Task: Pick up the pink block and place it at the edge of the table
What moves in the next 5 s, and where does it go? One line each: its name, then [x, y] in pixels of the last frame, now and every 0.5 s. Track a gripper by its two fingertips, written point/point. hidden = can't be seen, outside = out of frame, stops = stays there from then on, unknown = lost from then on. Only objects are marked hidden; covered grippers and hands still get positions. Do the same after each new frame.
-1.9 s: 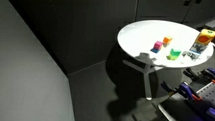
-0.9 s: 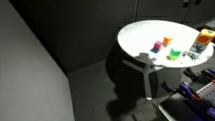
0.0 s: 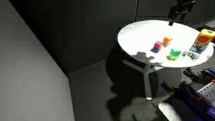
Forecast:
gripper: [182, 21]/[171, 25] [174, 27]/[164, 31] [172, 32]/[162, 36] [171, 33]/[163, 37] [170, 33]/[163, 37] [170, 35]/[163, 39] [169, 38]/[162, 42] [168, 39]/[162, 43] [167, 39]/[161, 42] [166, 40]/[160, 43] [164, 41]/[158, 44]

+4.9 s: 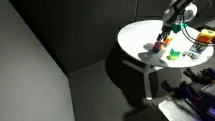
pink block: [158, 45] [158, 45] [157, 44] [154, 43] [151, 43] [146, 46] [144, 50] [142, 52] [141, 54] stops
gripper: [164, 40]/[158, 44] [162, 43]/[158, 46] [161, 43]/[157, 45] [159, 40]/[155, 42] [154, 42]/[150, 44] [150, 45]/[146, 47] [147, 48]/[143, 50] [145, 50]/[142, 53] [144, 52]/[141, 54] [146, 51]/[140, 55] [146, 46]/[140, 50]

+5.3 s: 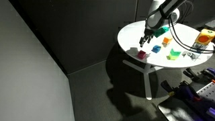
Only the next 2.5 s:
gripper: [148, 43]/[141, 47] [154, 40]/[148, 44] [162, 39]/[155, 44] [168, 37]/[161, 42] [171, 33]/[164, 38] [172, 33]/[164, 37]

